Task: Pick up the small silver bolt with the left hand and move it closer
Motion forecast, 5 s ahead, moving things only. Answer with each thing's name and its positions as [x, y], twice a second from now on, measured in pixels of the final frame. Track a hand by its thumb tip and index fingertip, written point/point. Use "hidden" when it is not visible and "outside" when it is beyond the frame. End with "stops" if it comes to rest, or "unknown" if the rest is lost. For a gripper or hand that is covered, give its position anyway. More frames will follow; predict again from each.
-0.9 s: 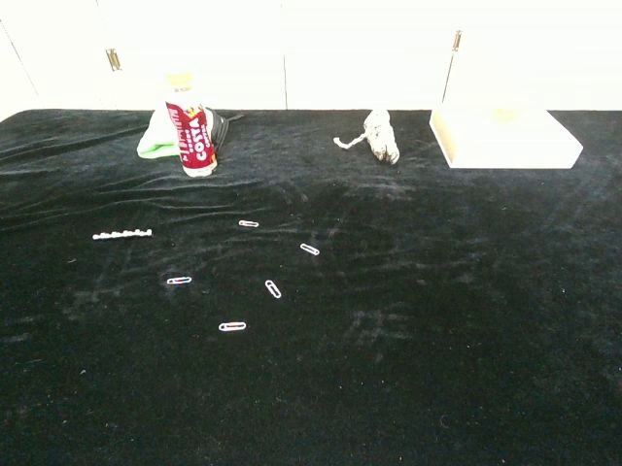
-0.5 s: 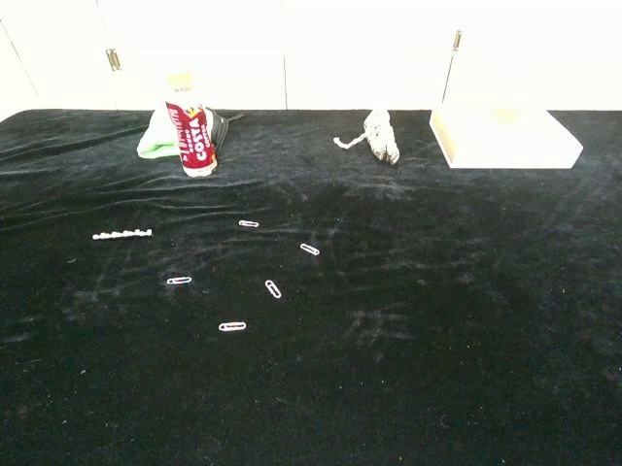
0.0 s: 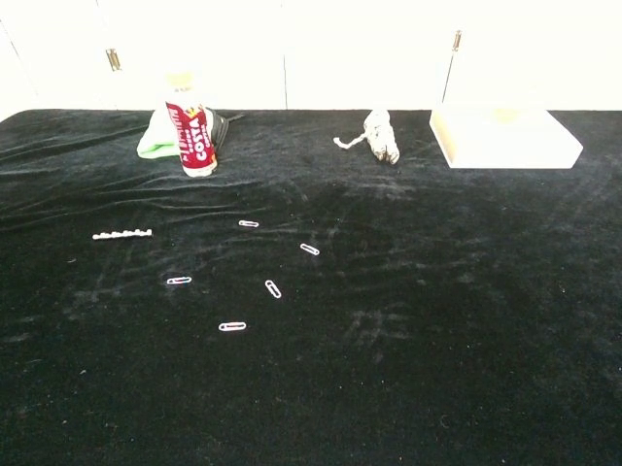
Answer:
small silver bolt: [122, 234] [122, 234] [122, 234] [122, 234] [122, 234] [119, 232] [120, 220] [128, 229] [143, 252] [160, 269] [147, 269]
pale pink paper clip: [179, 281] [179, 281] [179, 281] [179, 281] [179, 281] [179, 281] [179, 281] [179, 281] [179, 281] [177, 278] [160, 272]
left hand: outside [0, 213]/[5, 194] [62, 216]/[63, 198] [107, 231]/[107, 216] [119, 242]/[117, 229] [114, 238]/[110, 231] [114, 226]/[110, 220] [120, 235]/[116, 228] [134, 258]/[130, 250] [151, 275]/[147, 267] [138, 277]/[134, 267]

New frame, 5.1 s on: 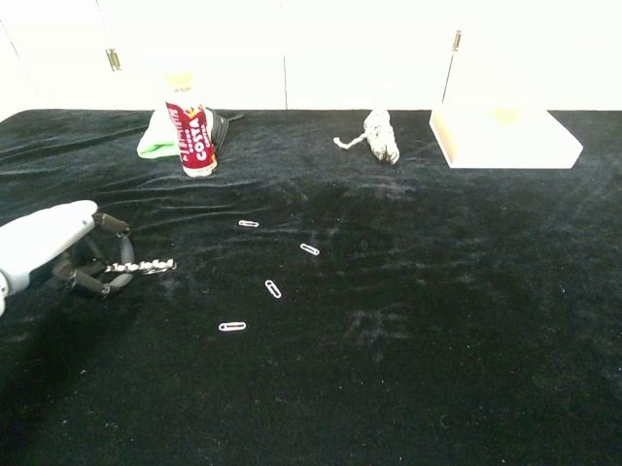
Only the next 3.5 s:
small silver bolt: [141, 267] [174, 304] [205, 319] [201, 313] [89, 247] [107, 255] [121, 280] [121, 280]
pale pink paper clip: [155, 270] [189, 306] [220, 323] [215, 316] [103, 249] [121, 254] [136, 278] [136, 278]
pale pink paper clip: [232, 326] [232, 326] [232, 326] [217, 317] [104, 249] [121, 255] [136, 279] [136, 279]
left hand: [132, 276]/[127, 266] [165, 314]/[160, 304] [194, 328]/[191, 317] [191, 321]/[189, 311] [80, 256]/[77, 246] [97, 264]/[96, 235] [102, 288]/[116, 185] outside

